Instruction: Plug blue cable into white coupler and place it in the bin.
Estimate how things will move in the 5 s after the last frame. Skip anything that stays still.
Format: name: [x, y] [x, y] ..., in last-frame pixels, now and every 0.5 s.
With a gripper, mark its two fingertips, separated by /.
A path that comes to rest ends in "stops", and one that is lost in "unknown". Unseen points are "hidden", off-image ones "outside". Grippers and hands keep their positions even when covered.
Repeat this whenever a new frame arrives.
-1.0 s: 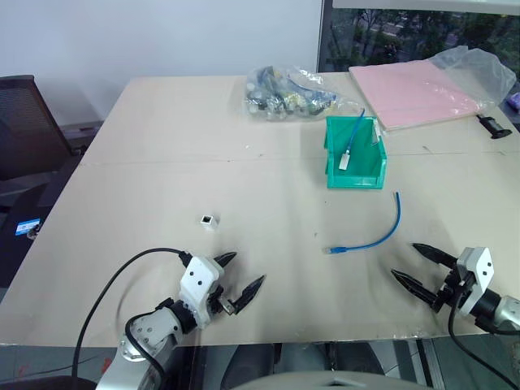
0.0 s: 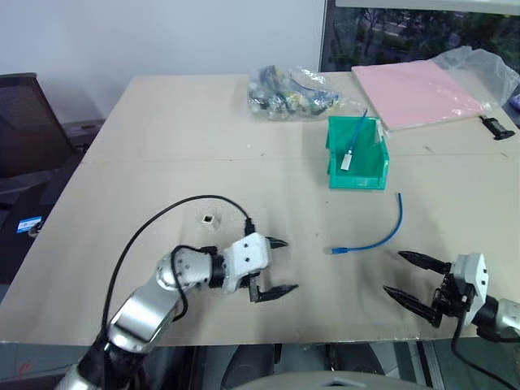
blue cable: [377, 238] [377, 238] [377, 238] [379, 227] [382, 212] [390, 198] [398, 193] [397, 179] [394, 170] [392, 170] [383, 170]
white coupler: [209, 222] [209, 222] [209, 222] [209, 222] [209, 222] [209, 222] [209, 222] [209, 222] [209, 222] [209, 222] [232, 222]
left gripper: [288, 245]/[299, 285] [325, 241]/[329, 278] [331, 241]/[336, 260] [338, 240]/[340, 246] [344, 230]/[346, 234] [353, 220]/[355, 223] [350, 225]/[357, 232] [249, 235]/[275, 238] [169, 241]/[208, 243] [199, 217]/[232, 225] [234, 216]/[246, 220]
right gripper: [383, 286]/[398, 253] [378, 287]/[395, 250] [383, 283]/[401, 247] [372, 261]/[387, 235] [358, 235]/[368, 221] [351, 211]/[355, 208] [351, 210]/[355, 207] [349, 196]/[353, 193] [347, 187]/[351, 184] [346, 188]/[350, 185] [338, 193]/[341, 189]

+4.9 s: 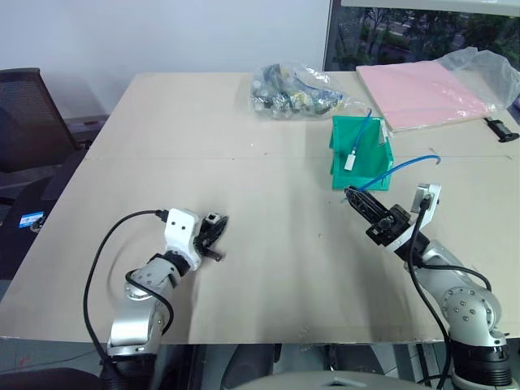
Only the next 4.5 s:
blue cable: [392, 171] [347, 166] [338, 173] [335, 174] [332, 174] [329, 175] [329, 172] [345, 137] [366, 100] [353, 129]
white coupler: [214, 220] [306, 228] [312, 231] [312, 231] [312, 231] [312, 232] [309, 228] [314, 197] [346, 157] [343, 164]
left gripper: [213, 214]/[227, 216] [316, 227]/[318, 237] [320, 230]/[323, 238] [320, 230]/[323, 238] [320, 231]/[323, 239] [319, 231]/[322, 239] [318, 231]/[321, 244] [318, 210]/[321, 241] [297, 155]/[321, 179] [260, 172]/[288, 194]
right gripper: [344, 189]/[349, 186] [310, 206]/[313, 199] [304, 219]/[307, 211] [304, 220]/[307, 213] [304, 222]/[307, 215] [304, 224]/[307, 217] [303, 221]/[305, 212] [310, 184]/[313, 177] [347, 138]/[354, 132] [367, 137]/[391, 120]

